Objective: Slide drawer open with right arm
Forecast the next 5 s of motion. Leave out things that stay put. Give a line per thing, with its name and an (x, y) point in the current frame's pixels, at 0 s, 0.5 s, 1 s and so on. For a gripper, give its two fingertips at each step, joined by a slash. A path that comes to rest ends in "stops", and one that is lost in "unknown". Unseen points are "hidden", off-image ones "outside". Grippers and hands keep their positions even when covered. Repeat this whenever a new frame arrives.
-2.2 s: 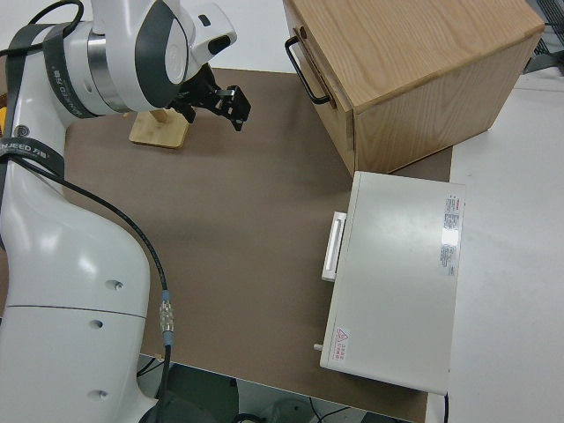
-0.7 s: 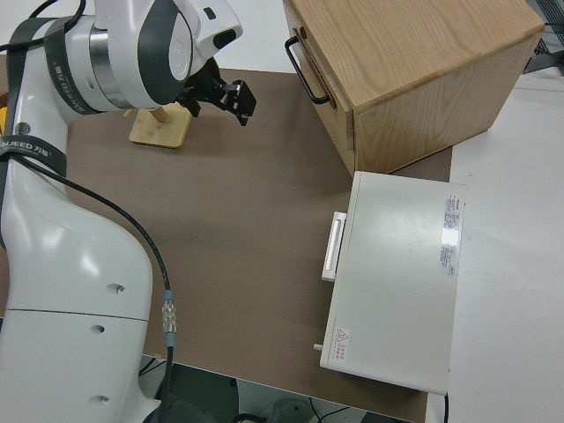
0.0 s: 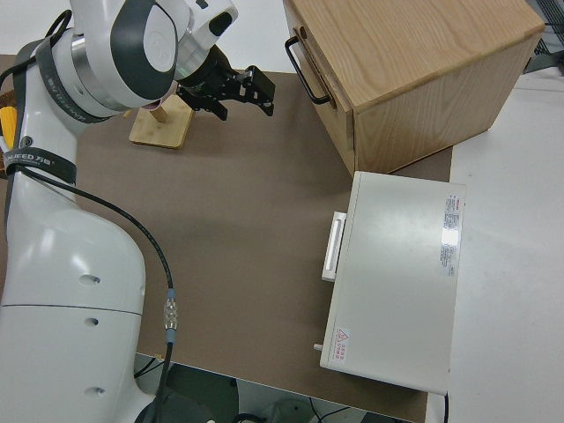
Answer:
wooden drawer with black handle: (375, 54) (375, 54) (375, 54) (375, 54) (375, 54) (375, 54) (375, 54) (375, 54) (373, 54) (365, 57) (345, 64)
black two-finger gripper: (271, 115)/(225, 119) (267, 84)/(236, 108) (270, 74)/(251, 105) (277, 74)/(267, 105) (284, 75)/(284, 106) (293, 65)/(296, 97) (303, 54)/(306, 87) (306, 60)/(308, 79) (305, 66)/(306, 74) (296, 69)/(298, 77) (275, 78)/(277, 85)

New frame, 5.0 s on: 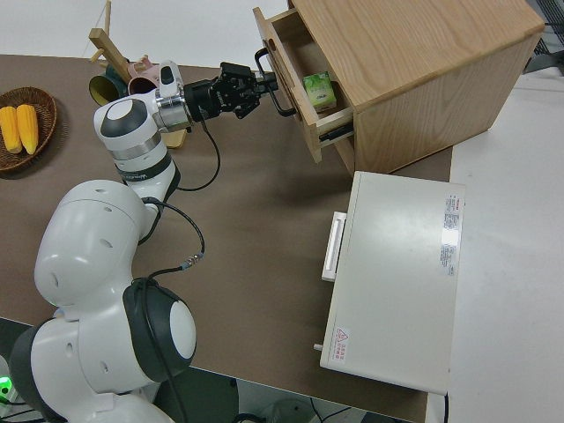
wooden drawer with black handle: (345, 64) (322, 74) (299, 84) (277, 93) (273, 95) (268, 96) stops
small green carton: (320, 92) (295, 102) (271, 112) (247, 122) (243, 124) (238, 126) stops
black two-finger gripper: (275, 78)/(277, 85) (250, 88)/(252, 96) (226, 98)/(228, 106) (202, 108)/(205, 116) (197, 109)/(200, 117) (192, 111)/(195, 118) (184, 111)/(191, 123) (173, 110)/(187, 129) (160, 116)/(169, 135) (147, 124)/(145, 139) (165, 117)/(149, 126)

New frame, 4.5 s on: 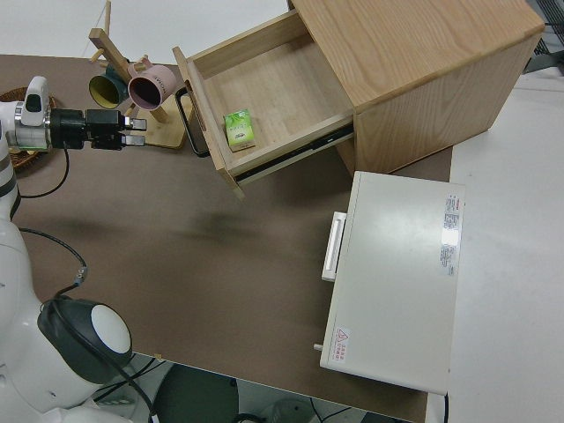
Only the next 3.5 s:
black two-finger gripper: (146, 124)/(144, 140) (164, 117)/(149, 127) (182, 110)/(154, 114) (203, 107)/(164, 106) (228, 110)/(185, 106) (254, 113)/(206, 106) (269, 115)/(218, 109) (272, 115)/(222, 113)

